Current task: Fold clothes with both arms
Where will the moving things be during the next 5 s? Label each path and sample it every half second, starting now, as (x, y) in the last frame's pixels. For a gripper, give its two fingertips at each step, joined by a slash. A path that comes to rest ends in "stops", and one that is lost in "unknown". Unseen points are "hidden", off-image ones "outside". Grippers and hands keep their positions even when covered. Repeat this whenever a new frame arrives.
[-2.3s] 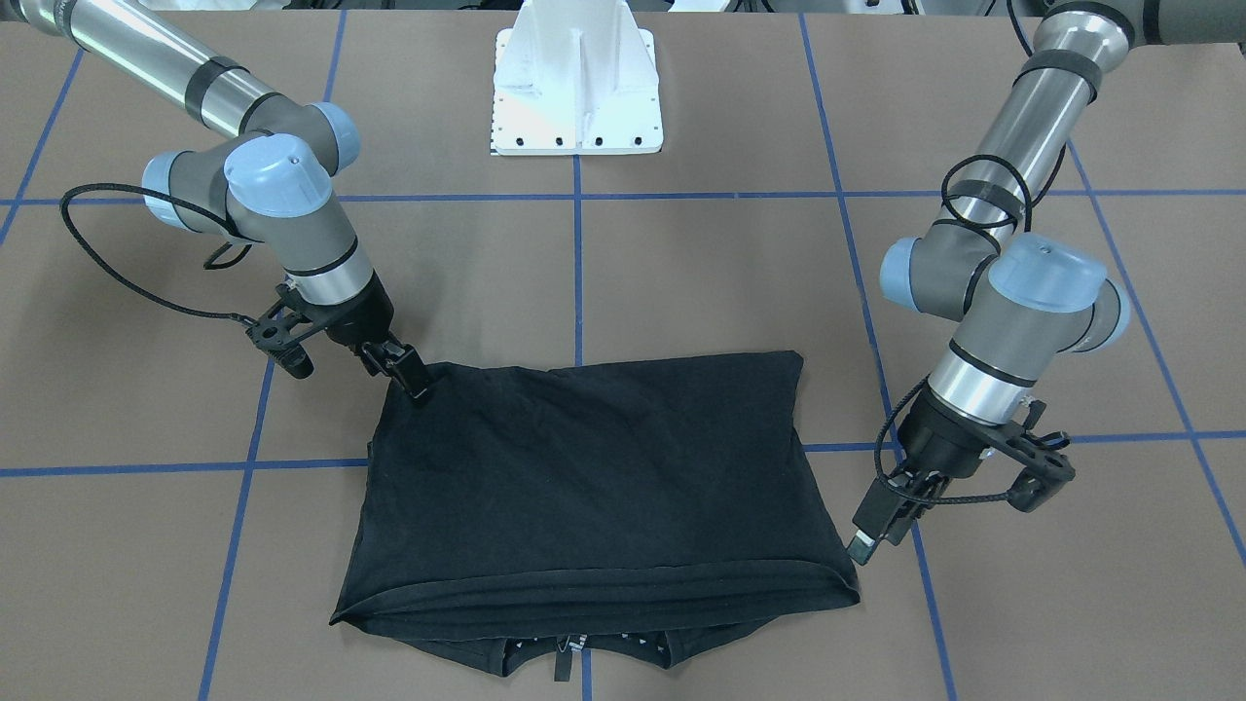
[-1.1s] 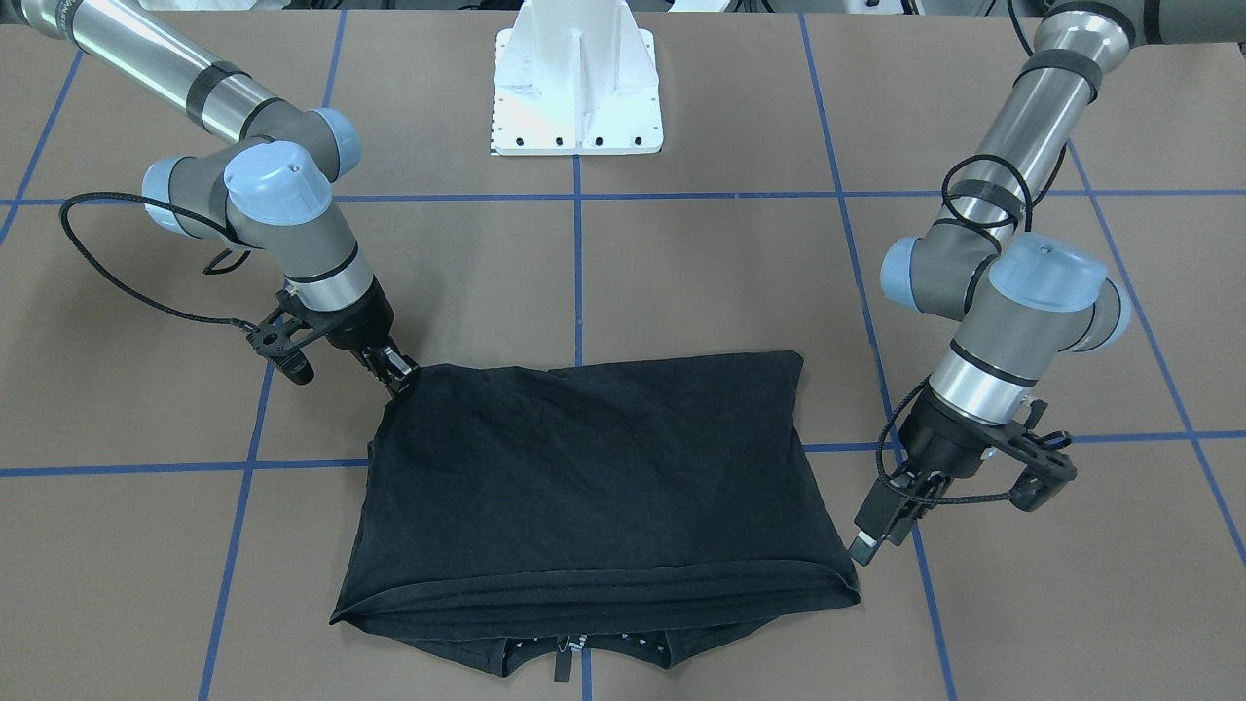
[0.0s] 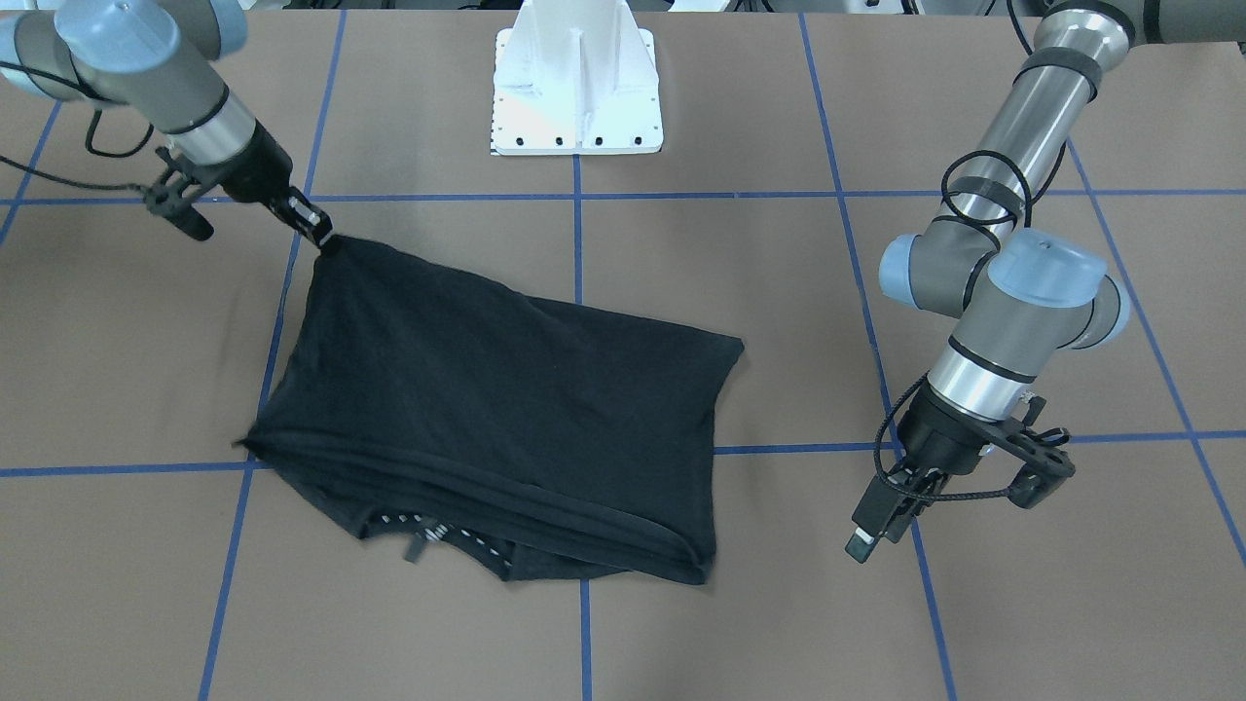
black t-shirt: (496, 419) (484, 348) (483, 339) (483, 339) (483, 339) (484, 341) (486, 343) (491, 352) (510, 389) (530, 425) (549, 460)
robot's left gripper: (886, 540)/(855, 558) (861, 522)/(827, 538) (797, 452)/(764, 464) (715, 350)/(681, 363) (690, 322)/(658, 335) (694, 328)/(665, 342) (680, 336)/(674, 339) (699, 367)/(698, 367) (692, 536)/(692, 536) (652, 607)/(641, 610) (737, 517)/(677, 522)
robot's right gripper: (336, 255)/(335, 254) (409, 116)/(406, 115) (431, 126)/(396, 100) (418, 185)/(382, 152) (407, 220)/(375, 185) (403, 227)/(371, 191) (402, 229)/(370, 193) (397, 238)/(366, 200) (391, 244)/(361, 207) (385, 253)/(357, 215) (384, 266)/(357, 229)

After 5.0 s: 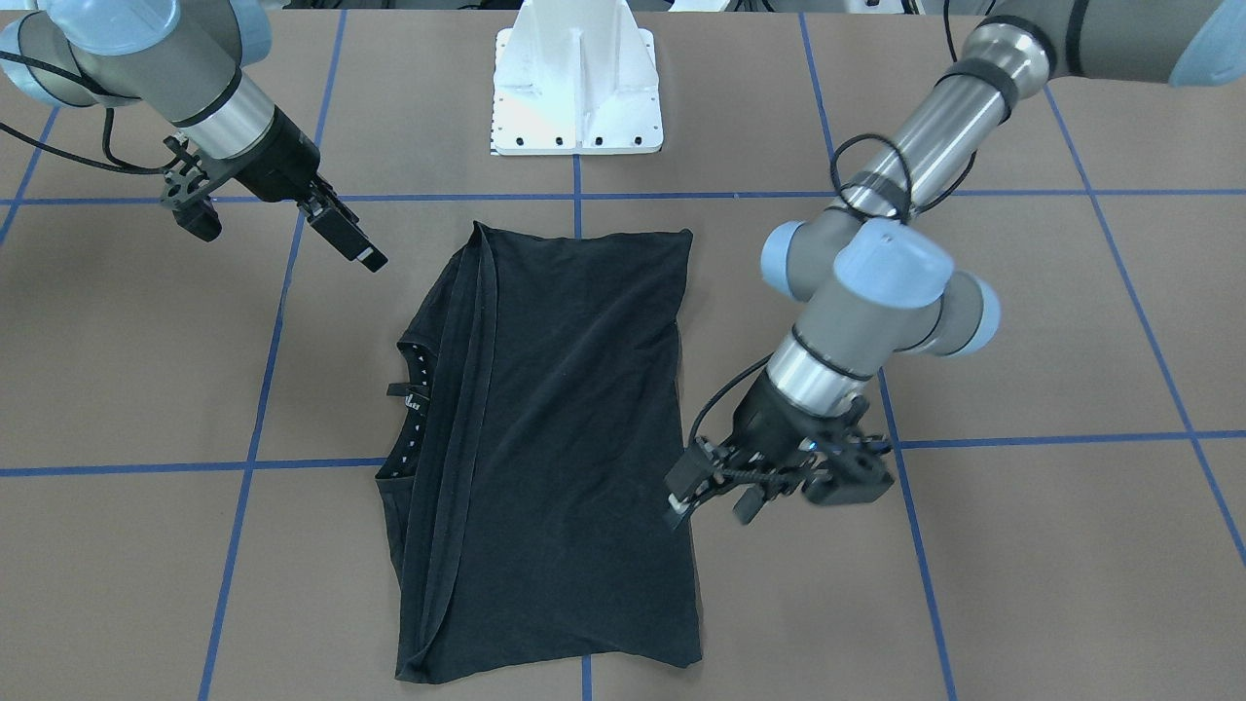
robot's left gripper: (729, 528)/(669, 533) (797, 420)/(741, 419) (793, 406)/(739, 407) (786, 403)/(732, 404) (781, 401)/(728, 403) (779, 400)/(727, 403) (778, 400)/(726, 403) (778, 399)/(726, 401) (748, 328)/(706, 331) (710, 266)/(676, 270) (694, 255)/(665, 259)
robot's right gripper: (383, 265)/(356, 229) (441, 255)/(407, 228) (500, 240)/(462, 219) (492, 270)/(458, 249) (481, 282)/(447, 261) (474, 282)/(440, 261) (467, 280)/(450, 268) (462, 271)/(460, 270) (460, 264)/(458, 263) stops

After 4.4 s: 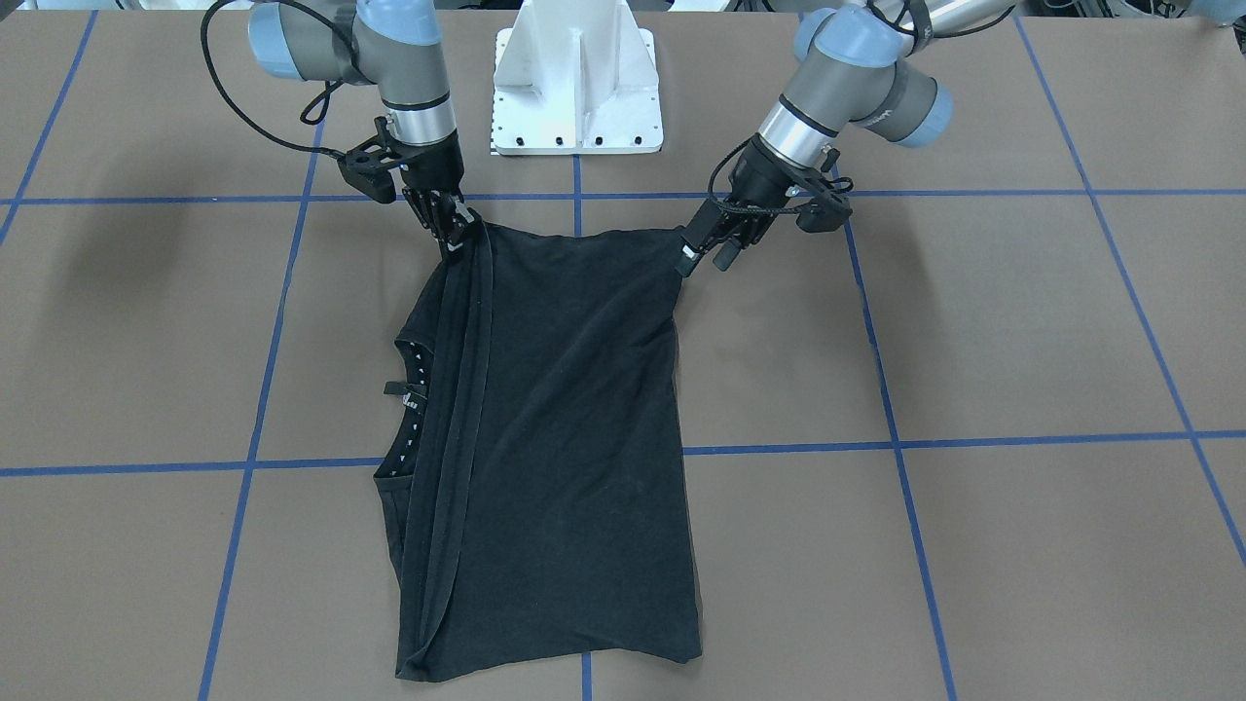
black t-shirt: (549, 456) (549, 456) (549, 456) (551, 439) (555, 403) (557, 396) (557, 422) (556, 447) (553, 465) stops
robot's left gripper: (715, 272)/(679, 276) (697, 257)/(667, 261) (680, 250)/(663, 253) (669, 237)/(668, 237) (679, 202)/(677, 202) (671, 159)/(669, 159) (691, 259)/(690, 259) (705, 439)/(704, 440) (759, 570)/(723, 591) (765, 546)/(712, 570) (762, 486)/(709, 502)
robot's right gripper: (454, 264)/(452, 263) (453, 264)/(452, 263) (454, 264)/(452, 263) (452, 261)/(451, 260) (448, 233)/(446, 231) (448, 180)/(446, 179) (430, 254)/(428, 252) (428, 416)/(426, 414) (422, 584)/(398, 555) (471, 560)/(418, 509) (506, 506)/(450, 463)

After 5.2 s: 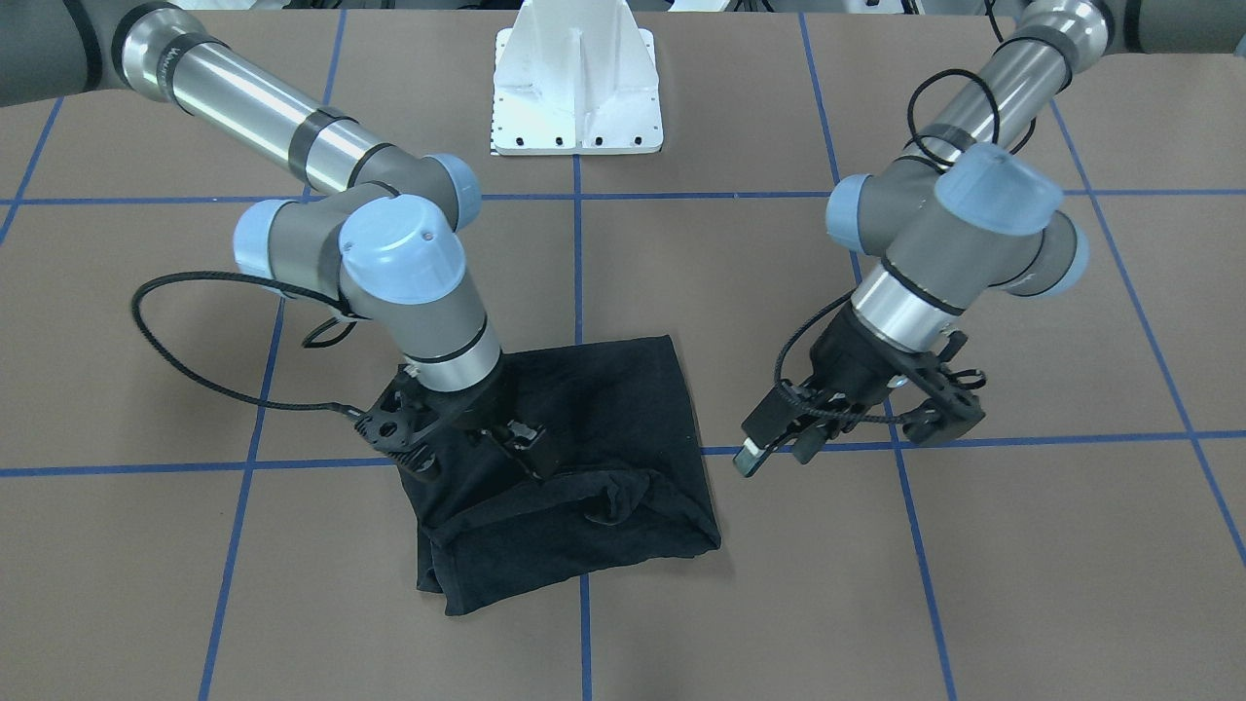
robot's left gripper: (792, 463)/(740, 474) (854, 441)/(806, 448) (861, 441)/(813, 448) (863, 441)/(815, 449) (866, 443)/(817, 450) (869, 443)/(820, 451) (876, 445)/(829, 453) (886, 448)/(839, 458) stops
robot's right gripper: (538, 482)/(480, 445) (569, 440)/(545, 428) (570, 431)/(570, 431) (581, 478)/(581, 478) (577, 525)/(577, 525) (562, 587)/(562, 587) (629, 521)/(629, 521) (636, 449)/(636, 449) (607, 476)/(607, 476) (617, 515)/(617, 515) (610, 562)/(610, 562)

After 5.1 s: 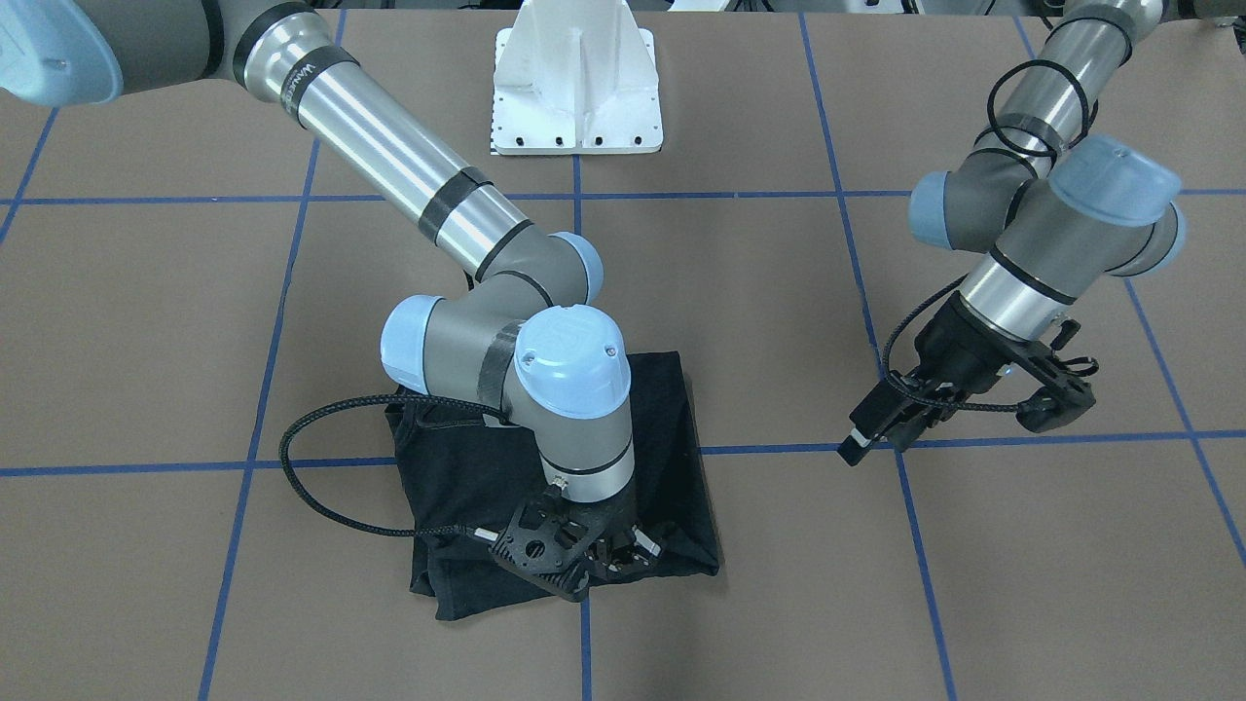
robot's left gripper: (892, 449)/(846, 460) (907, 448)/(857, 453) (1028, 431)/(962, 418) (1207, 380)/(1126, 357) outside/(1211, 293) outside outside outside outside/(1244, 237) outside/(1230, 230) outside/(1234, 222)
robot's right gripper: (608, 572)/(608, 572) (555, 577)/(555, 577) (315, 551)/(315, 551) (4, 490)/(4, 490) outside outside outside stops

